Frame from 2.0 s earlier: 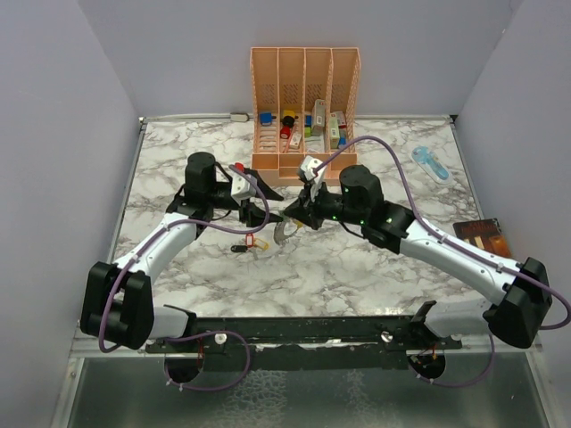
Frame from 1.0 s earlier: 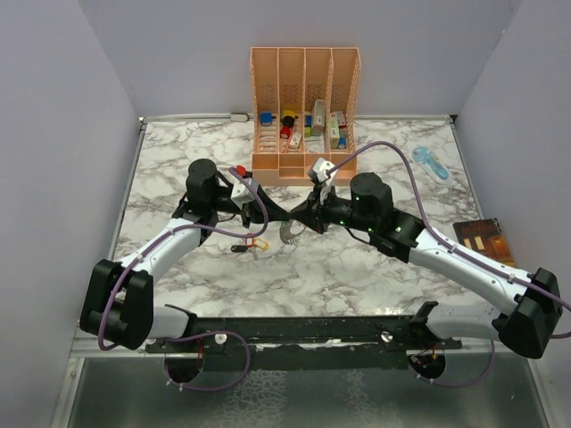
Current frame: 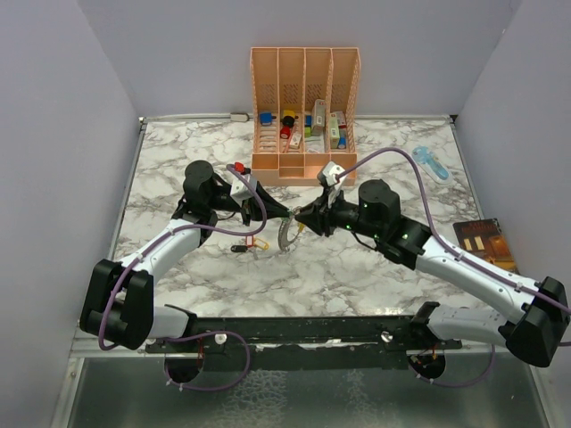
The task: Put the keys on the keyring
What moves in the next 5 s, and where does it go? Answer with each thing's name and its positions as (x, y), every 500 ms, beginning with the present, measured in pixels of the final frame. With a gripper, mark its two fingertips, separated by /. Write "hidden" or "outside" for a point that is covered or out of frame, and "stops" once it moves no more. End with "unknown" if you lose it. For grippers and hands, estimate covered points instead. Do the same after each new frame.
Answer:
large metal keyring with yellow grip: (289, 230) (290, 231) (294, 232) (298, 234) (298, 240) (297, 247) (298, 247) (301, 251) (300, 255) (300, 254) (302, 249)
green-tagged key: (289, 215) (289, 216) (290, 216) (293, 218) (294, 225) (293, 233) (294, 234) (296, 237) stops
robot's left gripper: (290, 212)/(289, 212) (291, 213)/(291, 213) (291, 211)/(291, 214) (290, 198)/(287, 216) (293, 191)/(288, 212) (290, 196)/(285, 215) (291, 172)/(294, 191) (292, 205)/(287, 222) (302, 227)/(295, 243) (302, 226)/(298, 236) (300, 231)/(299, 233)
robot's right gripper: (295, 216)/(299, 211) (290, 212)/(293, 208) (291, 212)/(291, 211) (299, 216)/(300, 214) (294, 225)/(294, 224) (296, 230)/(296, 229) (299, 228)/(300, 227) (300, 235)/(300, 234) stops

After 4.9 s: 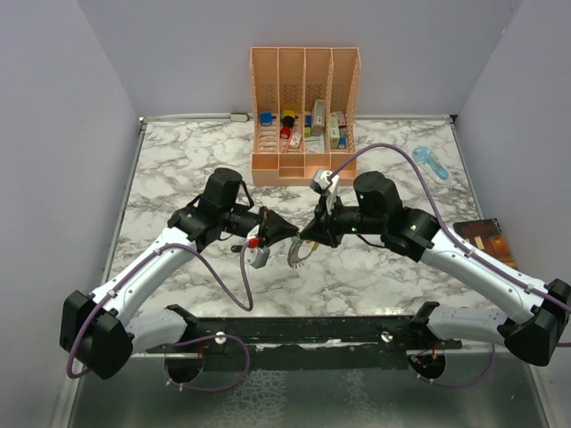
large metal keyring with yellow grip: (302, 250) (300, 246) (302, 244) (303, 244) (305, 242) (305, 243) (303, 238) (304, 230) (308, 223) (312, 215) (301, 277)
green-tagged key: (297, 237) (299, 235) (300, 234) (300, 233) (301, 230) (301, 228) (298, 228) (298, 222) (299, 218) (299, 217) (307, 244)
robot's left gripper: (300, 231)/(299, 233) (299, 231)/(299, 231) (299, 229)/(299, 229) (300, 229)/(300, 229) (300, 227)/(300, 228) (300, 223)/(300, 223) (301, 222)/(300, 222) (301, 215)/(301, 215) (302, 211)/(302, 212) (304, 210)/(304, 210) (303, 222)/(303, 222)
robot's right gripper: (300, 234)/(301, 233) (303, 231)/(304, 230) (305, 227)/(306, 226) (304, 223)/(305, 222) (306, 222)/(306, 221) (306, 225)/(307, 225) (309, 222)/(315, 216) (308, 246)/(327, 230) (296, 236)/(316, 219) (318, 218)/(328, 214) (333, 222)/(345, 219)

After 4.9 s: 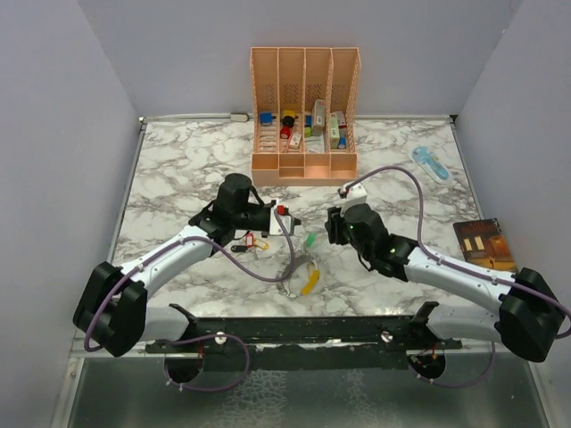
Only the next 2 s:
large metal keyring with yellow grip: (301, 276) (301, 280) (301, 280) (304, 275) (321, 250)
green-tagged key: (309, 241) (297, 259) (296, 258) (301, 254) (327, 234)
robot's left gripper: (302, 222)/(302, 223) (299, 212)/(300, 212) (252, 169)/(264, 185) (241, 155)/(260, 176) (241, 155)/(260, 176)
robot's right gripper: (327, 223)/(339, 219) (326, 232)/(343, 225) (311, 268)/(331, 256) (313, 255)/(337, 246) (349, 212)/(380, 212)

